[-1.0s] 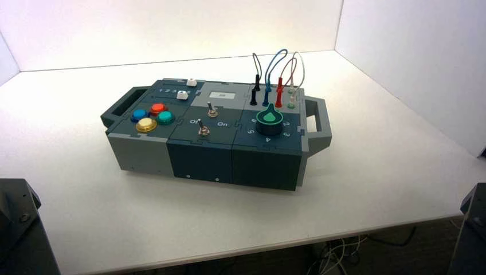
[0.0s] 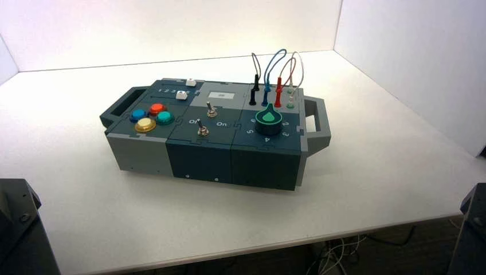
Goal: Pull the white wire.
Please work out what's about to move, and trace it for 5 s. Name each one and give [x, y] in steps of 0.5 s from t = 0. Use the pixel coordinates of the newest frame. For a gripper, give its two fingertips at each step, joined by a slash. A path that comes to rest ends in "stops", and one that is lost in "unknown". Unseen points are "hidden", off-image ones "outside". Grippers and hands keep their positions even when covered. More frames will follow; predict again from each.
black robot gripper: outside outside [335, 52]/[347, 53] [325, 69]/[336, 70] [303, 79]/[314, 79] [292, 83]/[303, 83] [287, 85]/[298, 84] [284, 86]/[295, 85] [286, 86]/[292, 85] stops

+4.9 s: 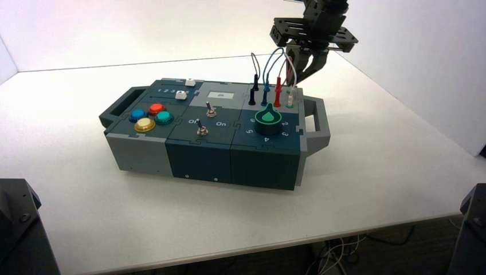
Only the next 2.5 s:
white wire with plugs: [290, 76] [290, 72] [292, 69] [297, 65] [292, 73] [290, 75]
black robot gripper: [288, 86]/[292, 85] [288, 72]/[292, 71] [292, 62]/[296, 62] [301, 53]/[306, 53] [302, 38]/[312, 38] outside

